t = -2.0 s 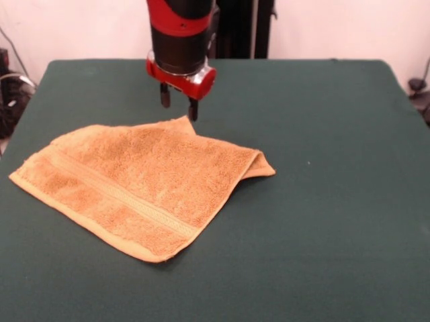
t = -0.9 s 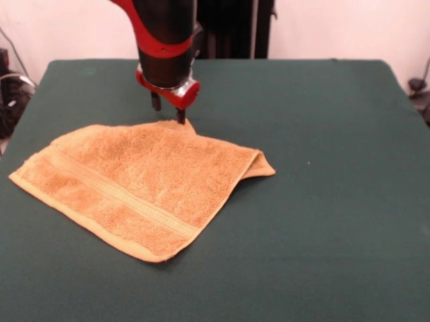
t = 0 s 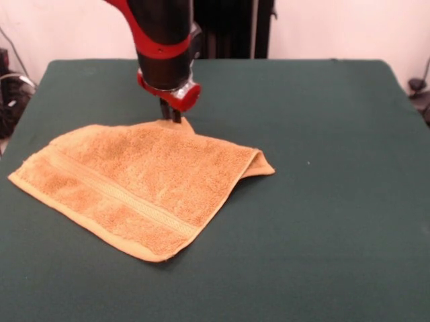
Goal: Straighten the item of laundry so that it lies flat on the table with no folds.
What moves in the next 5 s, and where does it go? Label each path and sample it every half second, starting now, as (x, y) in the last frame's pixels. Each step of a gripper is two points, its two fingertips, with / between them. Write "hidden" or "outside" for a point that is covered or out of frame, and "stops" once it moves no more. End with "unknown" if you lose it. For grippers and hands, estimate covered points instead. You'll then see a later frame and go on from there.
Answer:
gripper: (176, 123)/(166, 116) (174, 123)/(174, 123) (173, 122)/(173, 122) (174, 123)/(158, 112) (174, 123)/(158, 112) (175, 124)/(159, 113) (177, 123)/(160, 112) (195, 121)/(177, 110) (167, 126)/(149, 115) (140, 139)/(124, 127) (146, 138)/(129, 127)

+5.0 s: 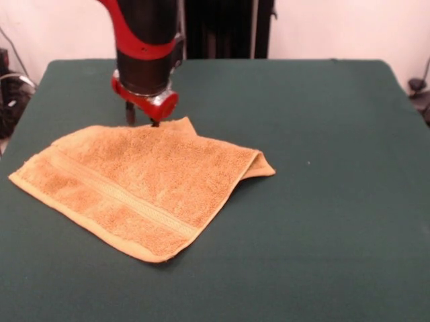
gripper: (153, 138)/(137, 126) (186, 129)/(168, 118) (160, 133)/(145, 120) (160, 133)/(145, 120) (156, 130)/(156, 130) (156, 130)/(156, 130) (158, 117)/(158, 117) (164, 87)/(164, 87) (161, 84)/(161, 84) (160, 83)/(158, 81) (161, 84)/(157, 80)

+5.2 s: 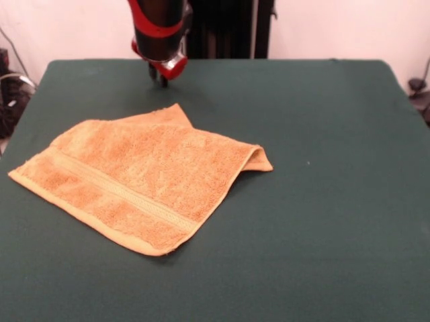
gripper: (161, 84)/(157, 80) (160, 87)/(160, 87) (160, 87)/(160, 87) (161, 90)/(146, 79) (163, 91)/(147, 81) (165, 97)/(148, 86) (165, 115)/(147, 105) (163, 124)/(144, 114) (166, 125)/(147, 115) (178, 125)/(160, 115) (182, 129)/(165, 119)

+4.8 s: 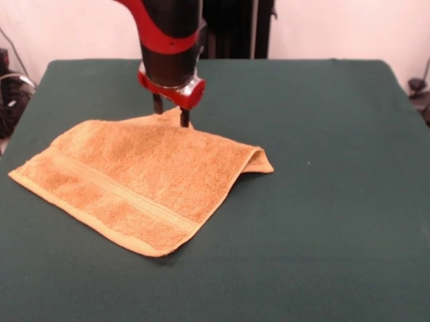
orange towel: (141, 176) (141, 176) (142, 176) (143, 176) (143, 176) (142, 174) (144, 166) (146, 158) stops
gripper: (182, 125)/(164, 115) (181, 129)/(164, 119) (179, 130)/(172, 125) (177, 128)/(177, 128) (176, 128)/(176, 128) (173, 124)/(173, 124) (165, 101)/(165, 101) (158, 78)/(158, 78) (158, 76)/(158, 76) (155, 89)/(140, 76) (154, 90)/(139, 78)

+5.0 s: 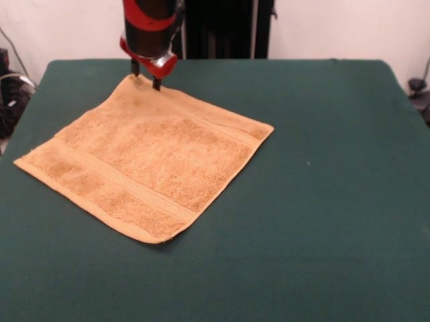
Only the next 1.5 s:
gripper: (154, 90)/(139, 78) (154, 87)/(138, 76) (160, 56)/(142, 44) (153, 47)/(134, 35)

